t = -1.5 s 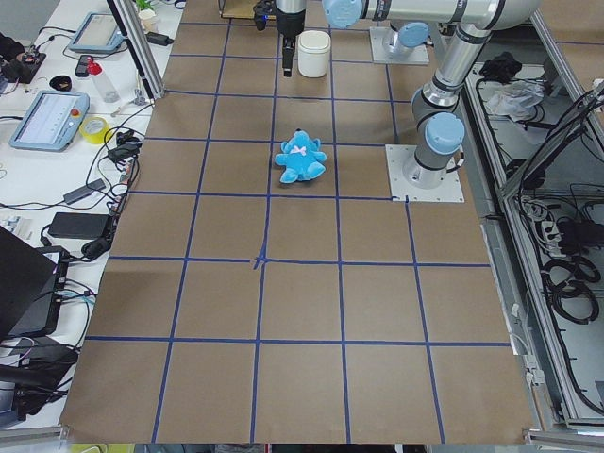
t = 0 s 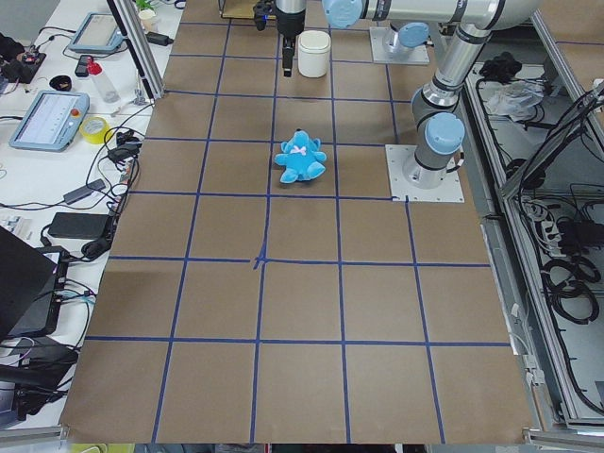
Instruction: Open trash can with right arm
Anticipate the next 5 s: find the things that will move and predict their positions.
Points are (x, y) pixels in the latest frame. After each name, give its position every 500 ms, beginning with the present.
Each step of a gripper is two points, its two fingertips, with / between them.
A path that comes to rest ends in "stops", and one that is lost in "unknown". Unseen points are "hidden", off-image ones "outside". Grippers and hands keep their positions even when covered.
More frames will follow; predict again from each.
right black gripper: outside outside outside (310, 17)/(310, 15) (310, 29)/(310, 27) (312, 32)/(312, 30) (313, 34)/(313, 32) (313, 30)/(313, 28) (311, 13)/(311, 11) outside outside

